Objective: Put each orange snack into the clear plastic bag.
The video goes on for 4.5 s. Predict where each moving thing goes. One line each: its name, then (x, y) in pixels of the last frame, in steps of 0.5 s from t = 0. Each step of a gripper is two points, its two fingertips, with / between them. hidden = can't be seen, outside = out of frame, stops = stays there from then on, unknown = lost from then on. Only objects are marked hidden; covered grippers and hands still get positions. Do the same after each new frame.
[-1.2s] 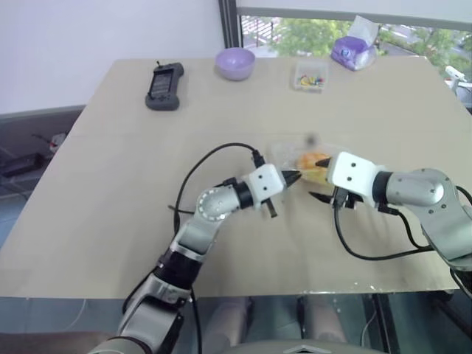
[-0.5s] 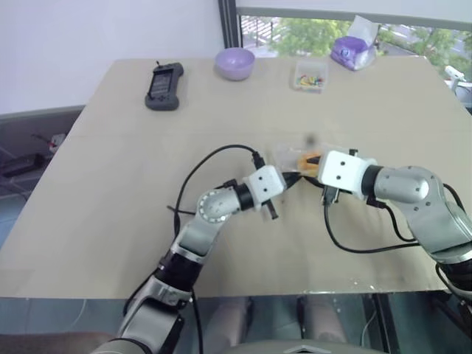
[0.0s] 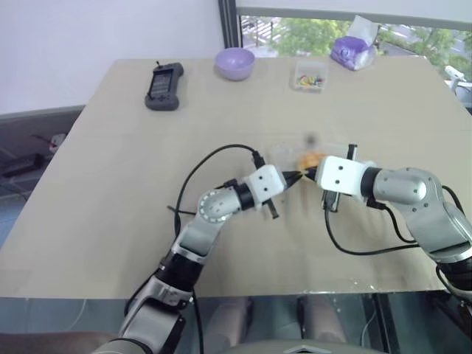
clear plastic zip bag: (318, 164) (318, 164) (319, 164) (319, 164) (320, 164) (320, 163) (318, 161) (316, 153) (317, 128) (311, 133)
orange bun snack: (317, 166) (317, 166) (318, 166) (317, 166) (318, 166) (318, 166) (316, 165) (313, 158) (309, 134) (302, 134)
yellow-orange snack: hidden hidden hidden hidden hidden (341, 165) (340, 165) (338, 158) (333, 132) (325, 136)
left gripper: (302, 173)/(302, 176) (302, 174)/(302, 176) (304, 174)/(304, 176) (303, 173)/(303, 175) (305, 173)/(305, 175) (300, 173)/(300, 175) (290, 169)/(290, 172) (281, 153)/(282, 156) (276, 109)/(277, 112) (273, 124)/(274, 127)
right gripper: (305, 170)/(304, 174) (304, 170)/(303, 174) (302, 163)/(301, 182) (302, 170)/(302, 174) (304, 169)/(304, 174) (319, 171)/(318, 176) (340, 168)/(340, 174) (359, 151)/(358, 157) (363, 105)/(362, 110) (355, 128)/(353, 133)

